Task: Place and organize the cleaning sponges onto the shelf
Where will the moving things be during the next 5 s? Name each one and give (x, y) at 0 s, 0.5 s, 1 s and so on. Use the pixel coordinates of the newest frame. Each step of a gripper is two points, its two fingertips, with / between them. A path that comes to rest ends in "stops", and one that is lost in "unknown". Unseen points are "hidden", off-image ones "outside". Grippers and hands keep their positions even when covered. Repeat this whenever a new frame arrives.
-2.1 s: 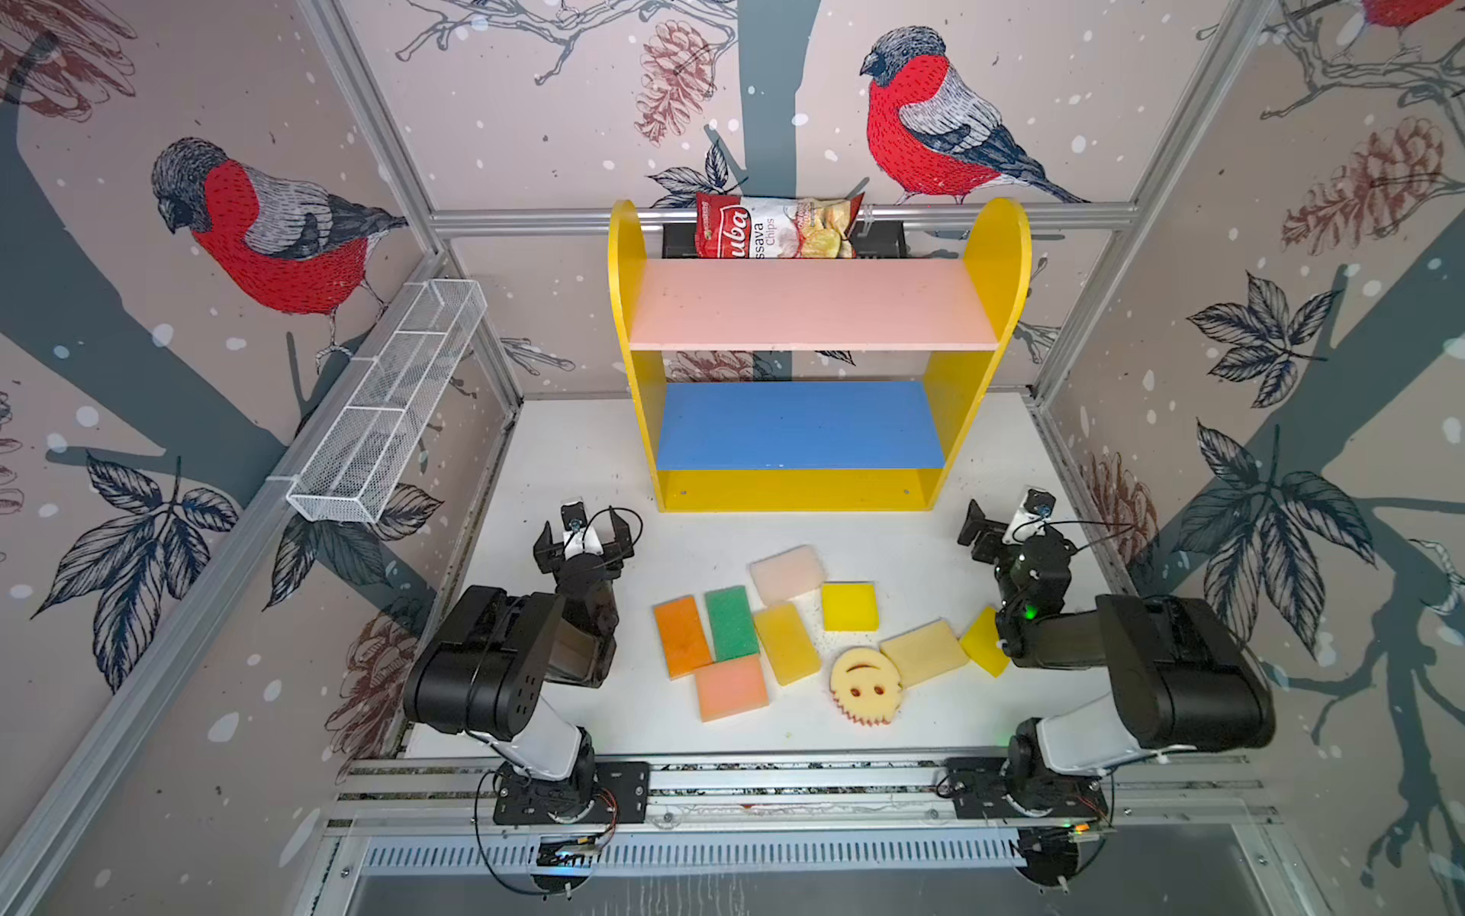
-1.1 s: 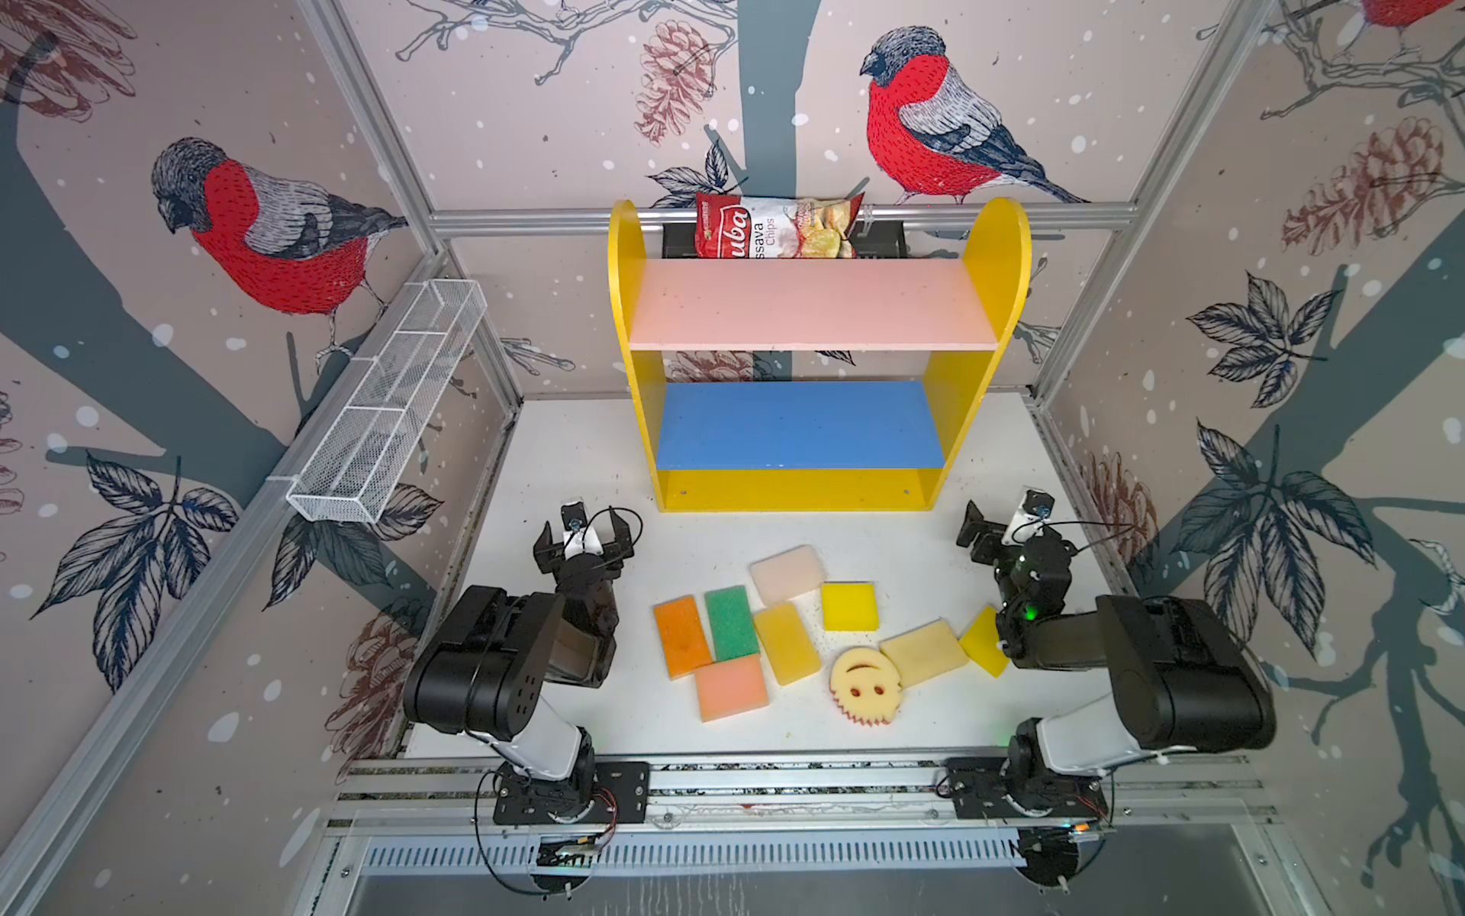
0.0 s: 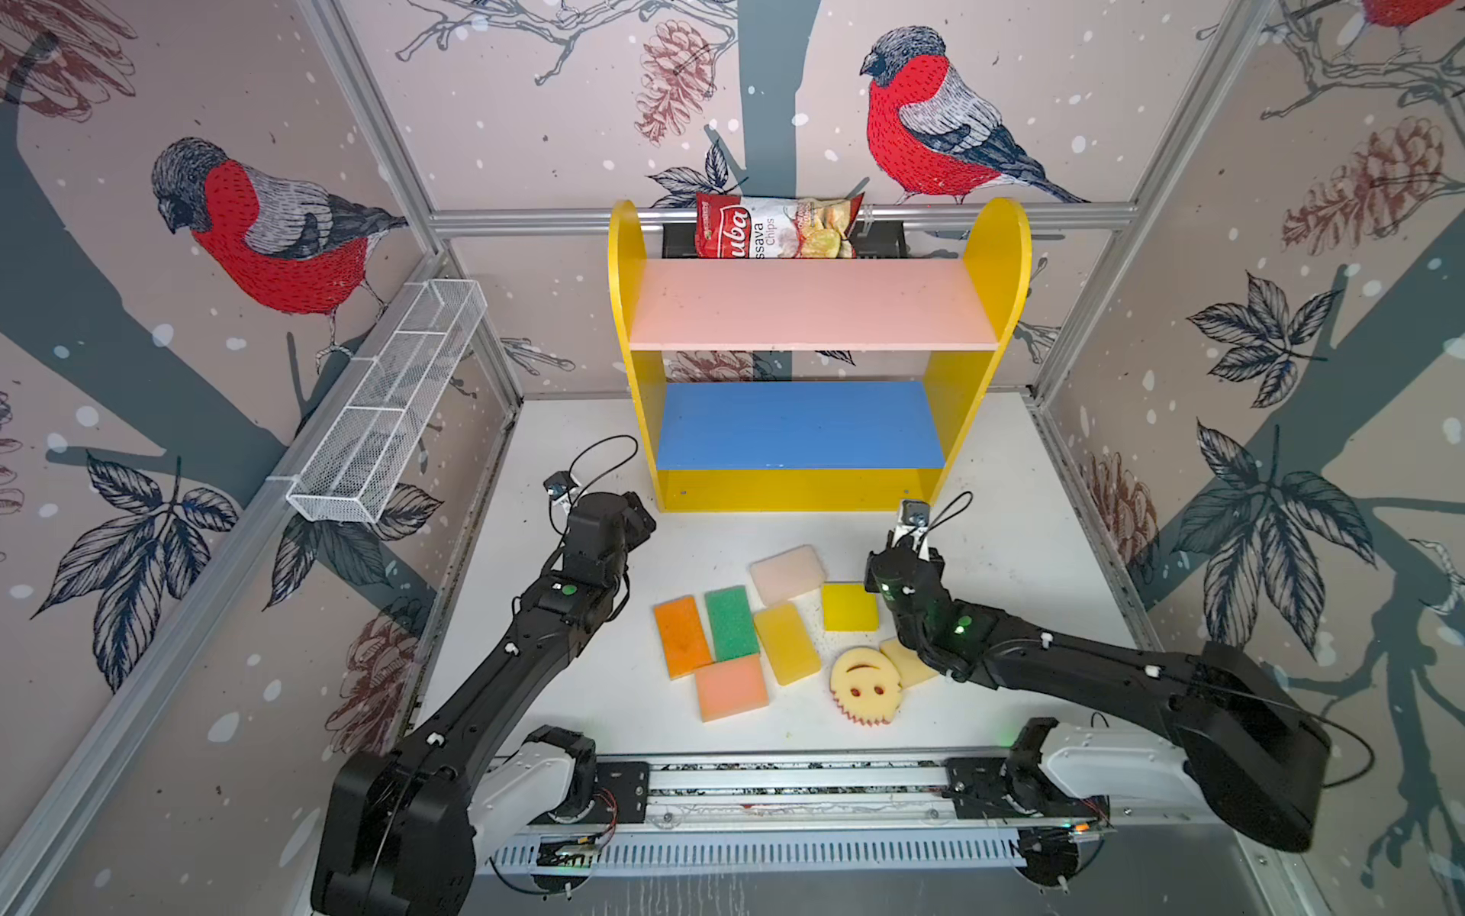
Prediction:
pale pink sponge: (785, 575) (785, 575) (786, 575) (786, 575) (784, 577) (781, 574) (776, 568) (764, 570) (754, 567) (749, 562) (744, 556)
robot's left gripper: (600, 520)/(635, 496) (687, 561)/(720, 548) (729, 547)/(759, 537) (741, 561)/(770, 553) (754, 565)/(783, 558) (758, 564)/(785, 558) (749, 554)/(771, 549) (710, 548)/(733, 541) (717, 562)/(737, 556) (710, 547)/(731, 540) (699, 558)/(721, 550)
robot's right gripper: (890, 534)/(893, 534) (814, 565)/(822, 564) (801, 577)/(812, 577) (800, 584)/(832, 589) (785, 568)/(818, 574) (800, 571)/(825, 575) (774, 542)/(788, 544) (780, 569)/(809, 570) (760, 559)/(778, 560) (770, 562)/(796, 562) (762, 561)/(778, 562)

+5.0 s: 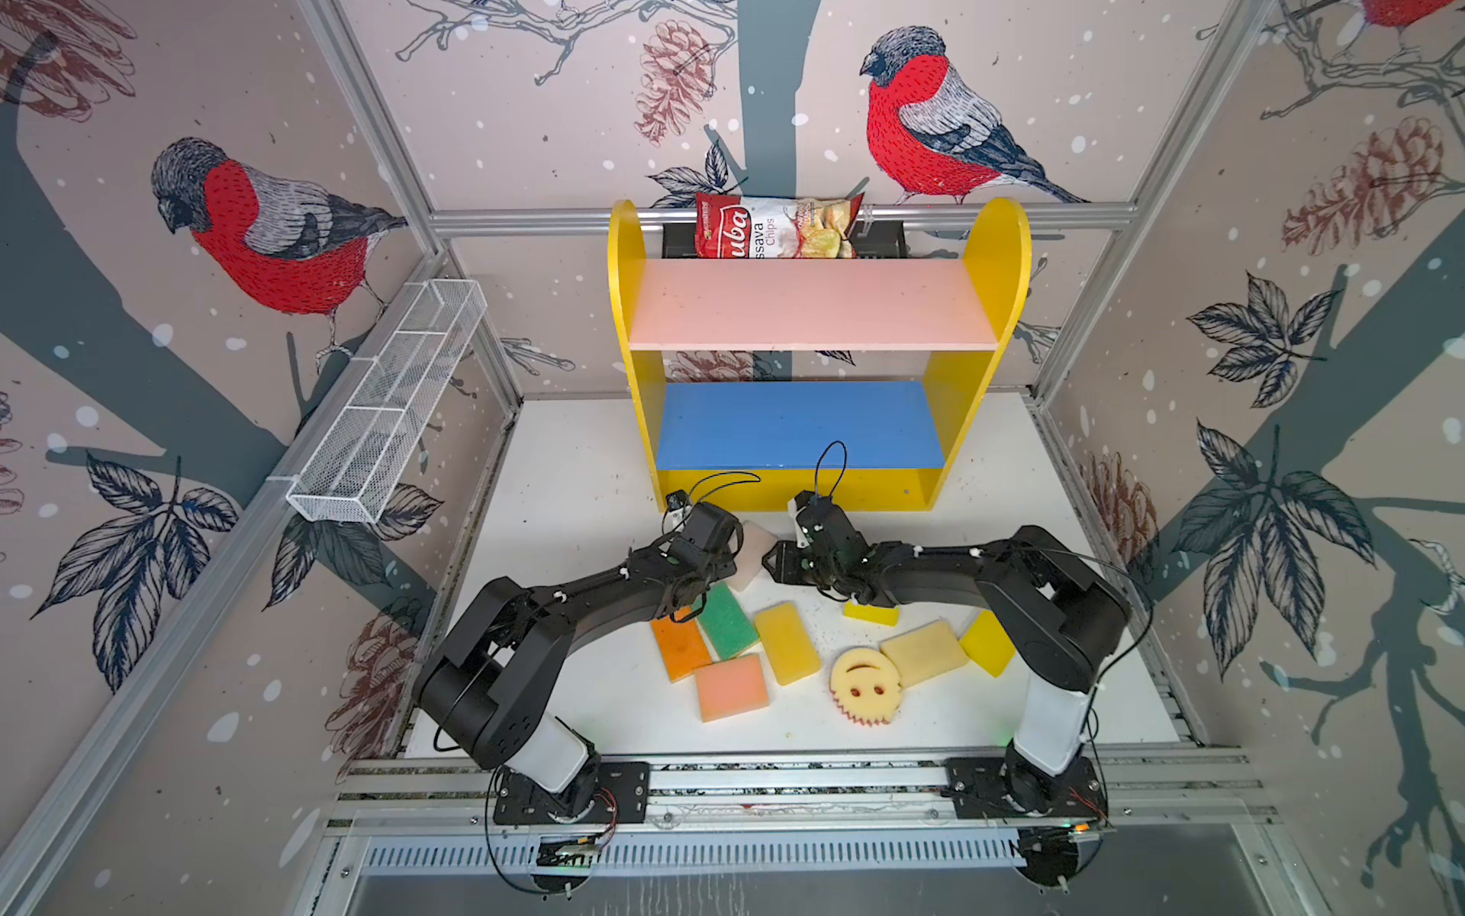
pale pink sponge: (744, 556) (736, 555) (728, 551) (720, 538) (710, 522) (720, 516) (721, 515) (721, 515) (721, 515) (721, 499) (717, 491)
robot's left gripper: (699, 558)/(721, 551) (694, 553)/(716, 545) (703, 559)/(721, 553) (692, 554)/(711, 546) (661, 551)/(685, 539) (663, 558)/(688, 544) (668, 559)/(694, 545) (655, 565)/(681, 548) (640, 610)/(661, 587) (633, 624)/(654, 600) (637, 627)/(659, 604)
robot's right gripper: (762, 561)/(778, 562) (749, 550)/(768, 552) (738, 554)/(748, 554) (729, 543)/(729, 543) (723, 523)/(723, 523) (732, 514)/(734, 514) (735, 511)/(759, 508) (728, 564)/(729, 564) (718, 567)/(719, 567) (725, 532)/(725, 532) (719, 524)/(720, 524)

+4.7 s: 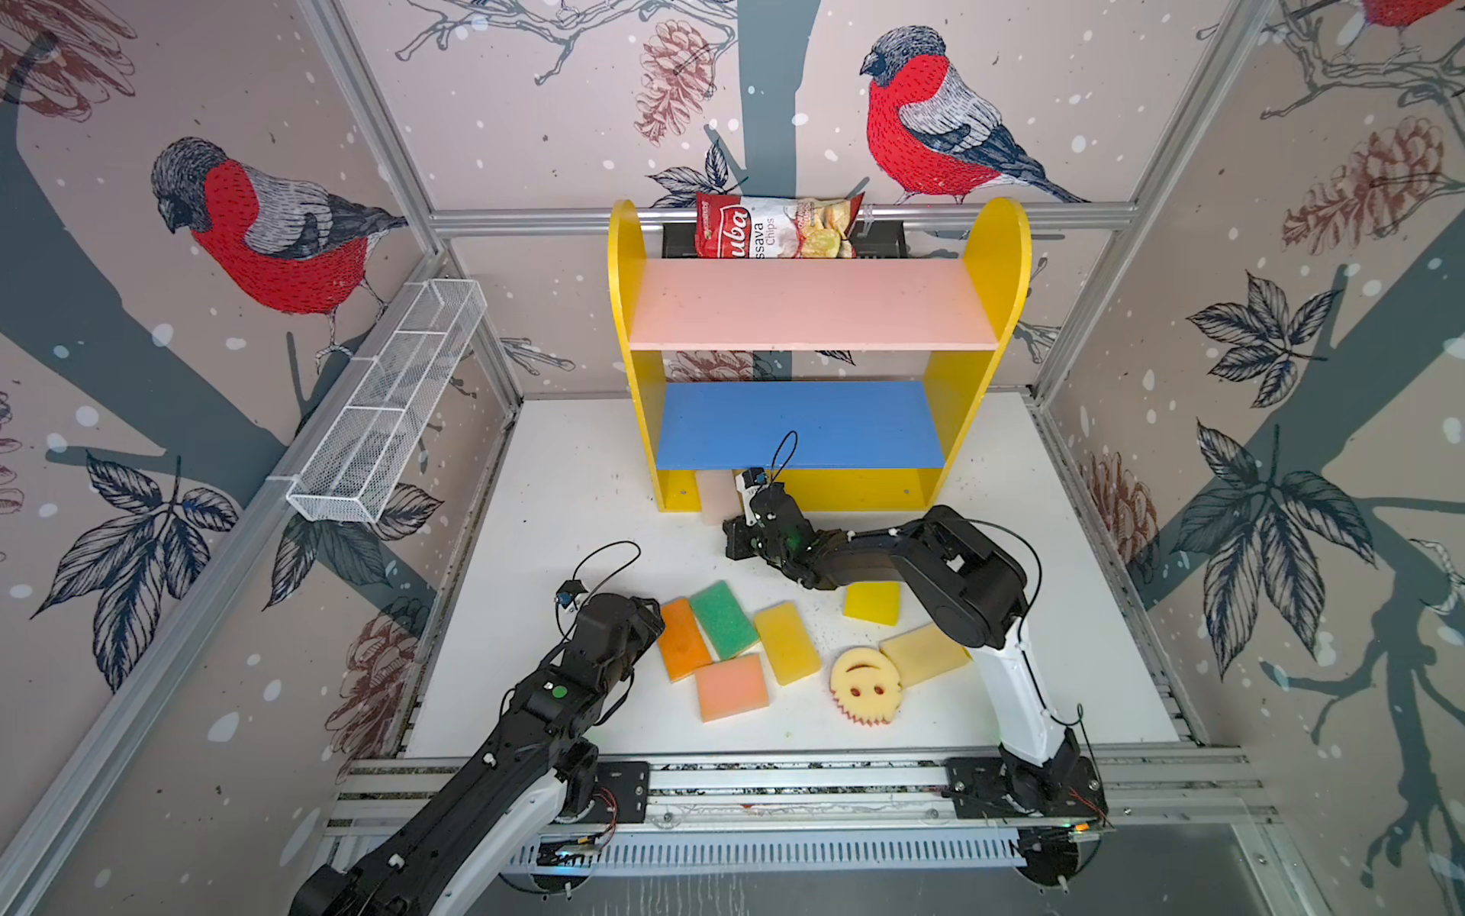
robot's left gripper: (634, 627)/(655, 603) (638, 624)/(660, 601) (640, 625)/(666, 600) (649, 585)/(671, 565) (663, 582)/(683, 564) (653, 588)/(674, 571) (650, 597)/(672, 579) (650, 597)/(672, 579) (649, 597)/(671, 580) (648, 581)/(674, 563) (660, 561)/(685, 544)
robot's right gripper: (723, 526)/(723, 526) (717, 521)/(718, 521) (738, 529)/(739, 529) (739, 543)/(740, 543) (730, 534)/(730, 535) (723, 511)/(723, 511) (714, 504)/(715, 505) (704, 503)/(705, 504) (716, 516)/(717, 516) (780, 531)/(785, 532) (781, 584)/(810, 578)

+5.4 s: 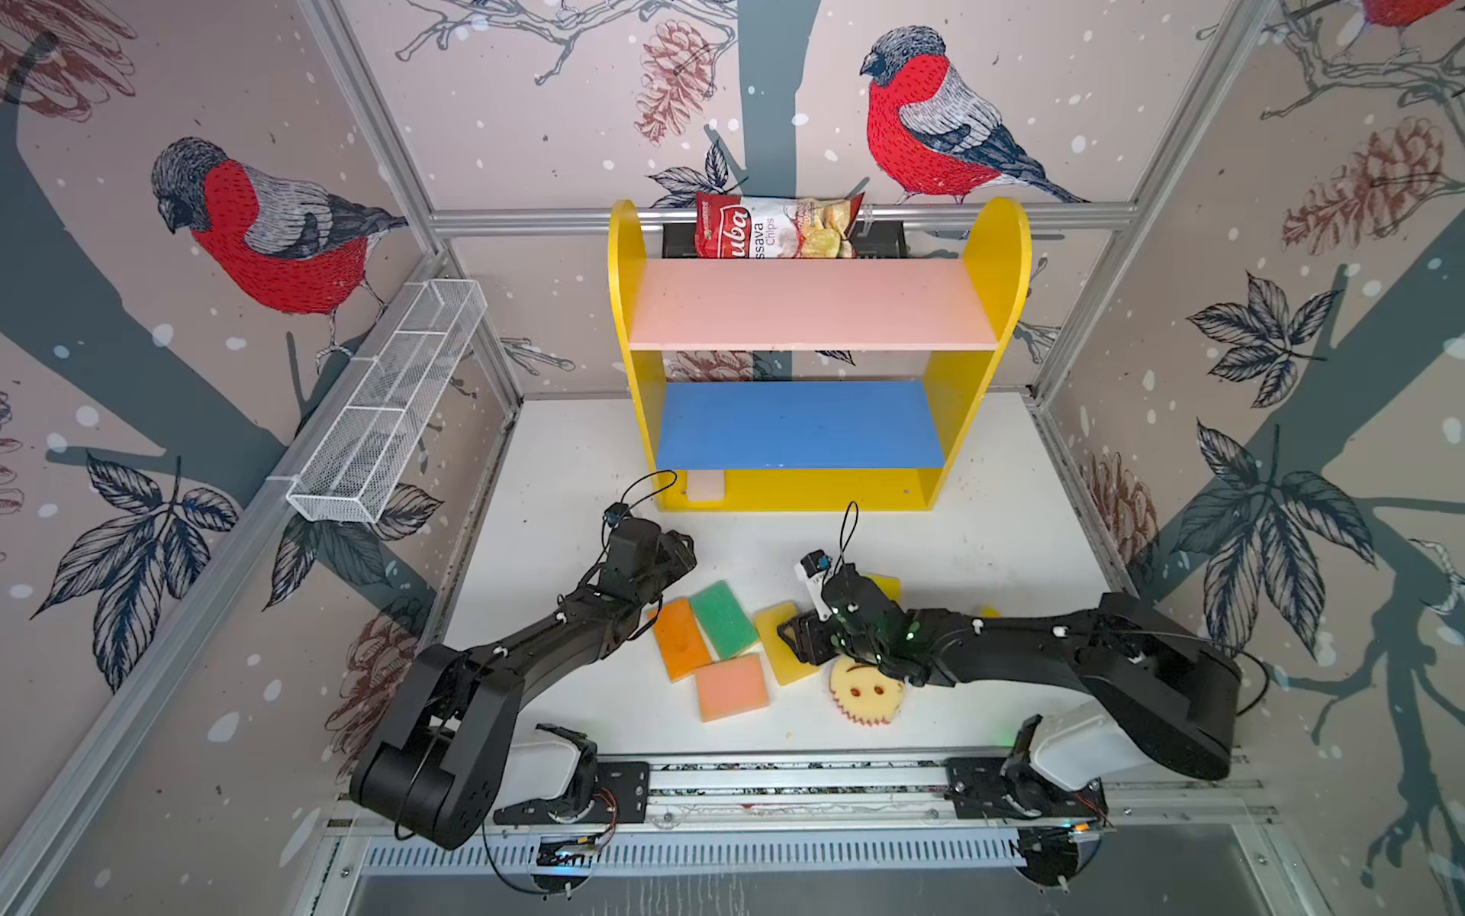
green sponge: (723, 621) (723, 621) (723, 621) (721, 613) (746, 575) (775, 540) (762, 543) (741, 558) (743, 552) stops
robot's left gripper: (667, 556)/(690, 539) (660, 576)/(683, 559) (659, 604)/(681, 587) (661, 605)/(684, 589) (654, 611)/(677, 595) (649, 628)/(673, 611) (689, 587)/(716, 574) (740, 558)/(752, 555) (742, 550)/(745, 550) (743, 552)/(746, 551) (728, 561)/(750, 555)
robot's right gripper: (779, 631)/(805, 619) (755, 617)/(785, 600) (732, 623)/(762, 603) (717, 612)/(742, 595) (746, 571)/(750, 569) (791, 526)/(792, 526) (777, 525)/(778, 525) (752, 549)/(753, 549) (776, 560)/(795, 558) (750, 585)/(766, 580) (755, 572)/(756, 572)

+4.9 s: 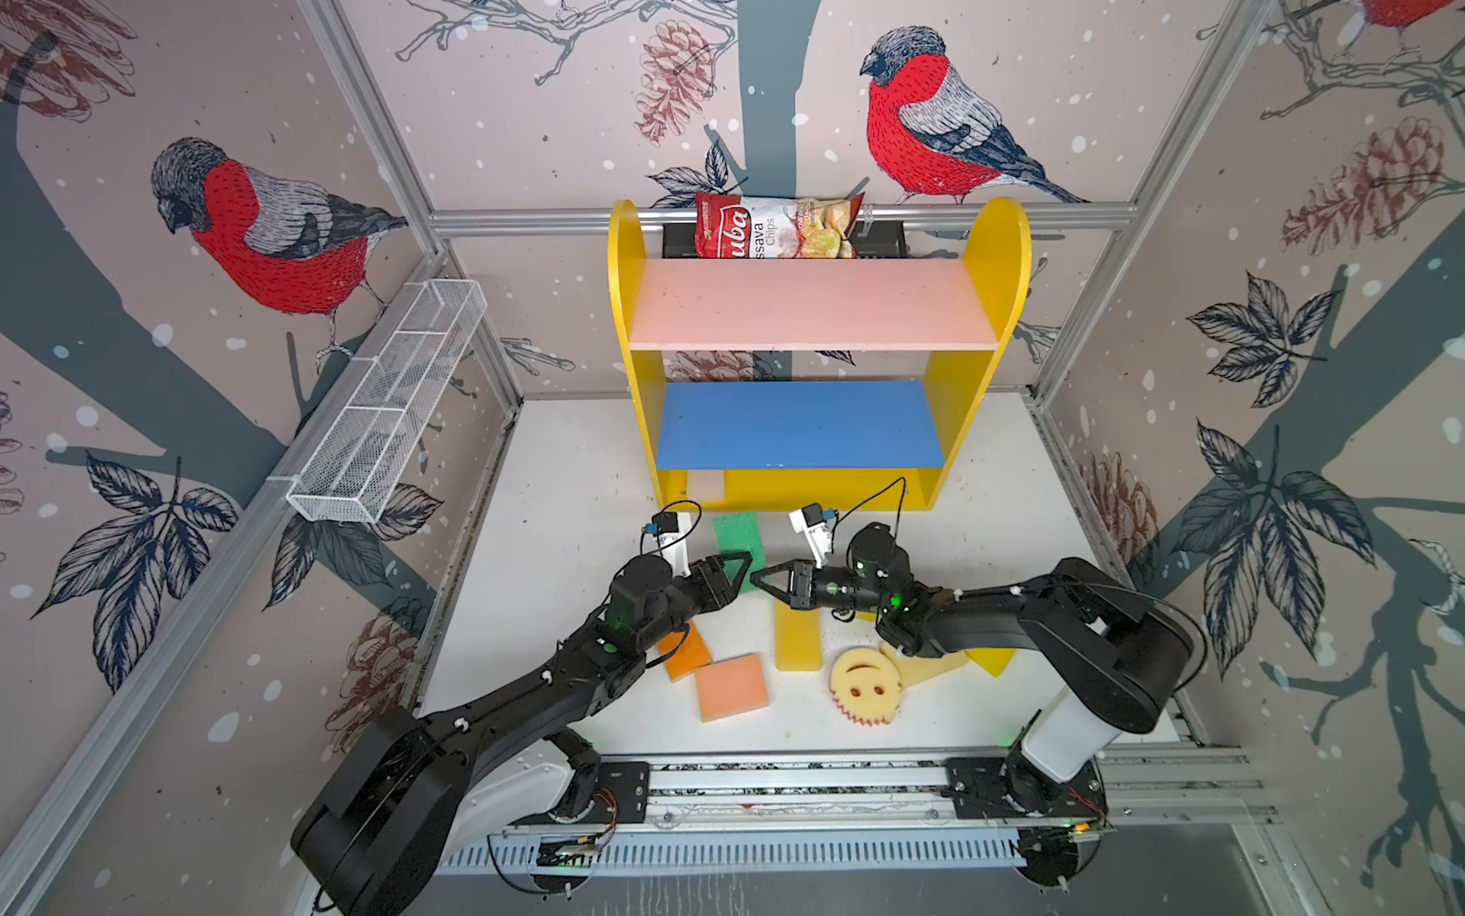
green sponge: (742, 550) (762, 530) (776, 524) (770, 502) (775, 491) (778, 488) (778, 488) (777, 482) (776, 471) stops
square yellow sponge: (872, 600) (872, 600) (872, 600) (872, 600) (872, 600) (872, 600) (868, 596) (858, 579) (853, 566) (857, 568) (872, 581)
robot's left gripper: (730, 562)/(750, 556) (681, 545)/(722, 535) (656, 567)/(697, 552) (656, 578)/(696, 562) stops
robot's right gripper: (752, 577)/(753, 577) (776, 549)/(777, 549) (784, 547)/(785, 547) (782, 519)/(783, 519) (779, 512)/(784, 514) (783, 517)/(808, 524) (789, 547)/(789, 547) (776, 520)/(777, 520) (772, 502)/(772, 502) (771, 500)/(773, 501) (803, 518)/(805, 519)

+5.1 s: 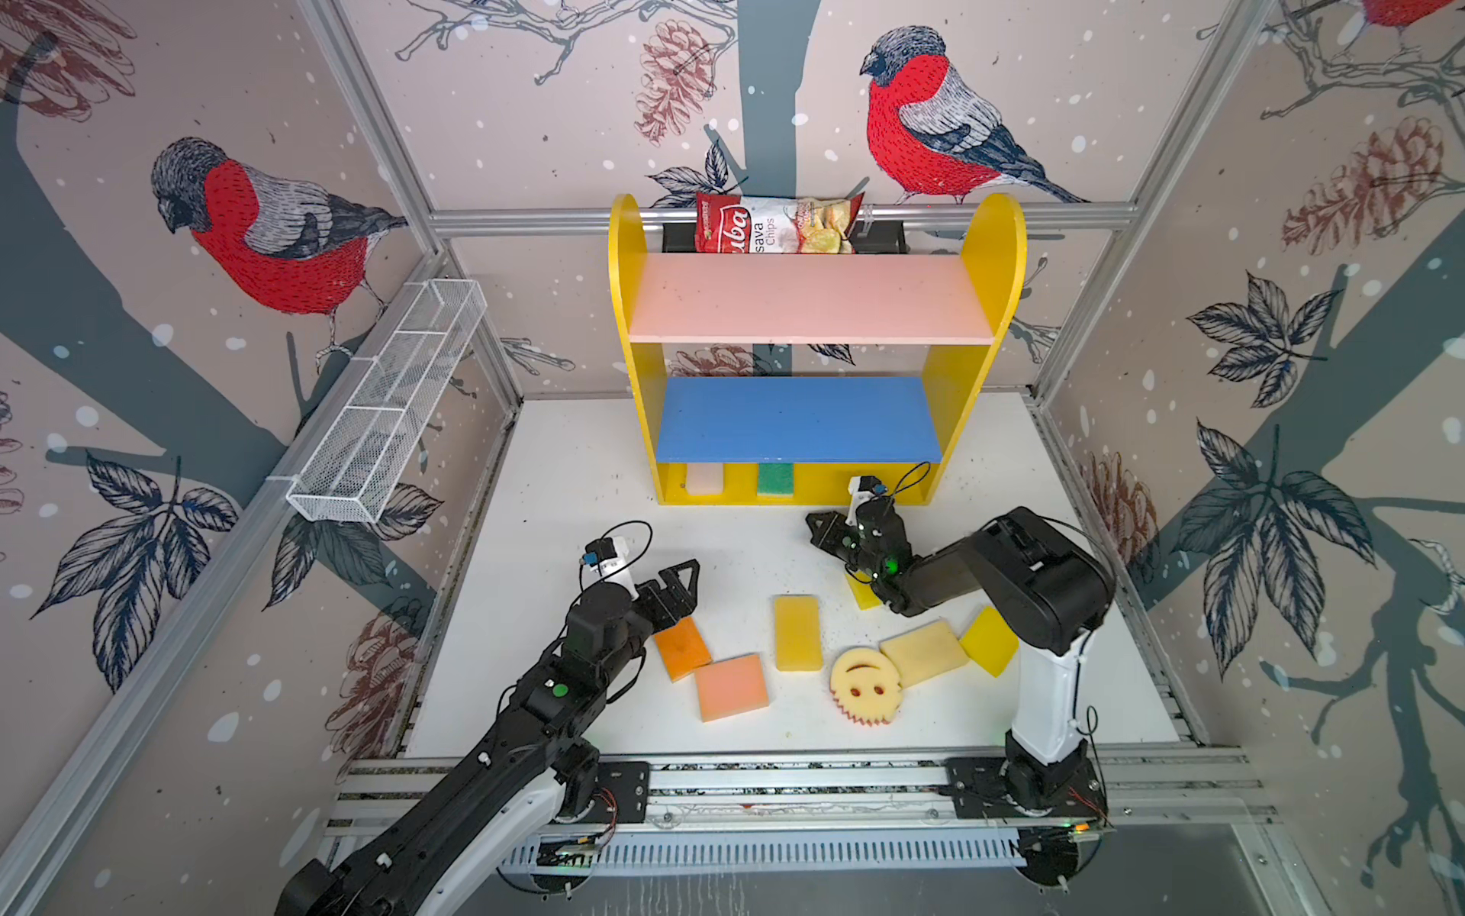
orange sponge: (680, 639) (680, 639) (678, 639) (678, 639) (679, 628) (688, 614) (694, 608) (714, 584) (757, 545) (835, 522) (851, 507)
robot's left gripper: (658, 582)/(696, 564) (633, 606)/(673, 584) (622, 646)/(663, 618) (638, 644)/(667, 626) (653, 621)/(655, 620) (670, 596)/(671, 595) (674, 596)/(675, 595) (671, 596)/(672, 595) (644, 600)/(683, 580) stops
robot's right gripper: (807, 517)/(809, 518) (818, 509)/(822, 509) (812, 536)/(831, 537) (808, 542)/(828, 542) (799, 544)/(819, 544) (734, 579)/(755, 571) (704, 603)/(723, 594) (703, 615)/(703, 615) (768, 554)/(769, 554) (840, 533)/(841, 533) (855, 518)/(856, 519)

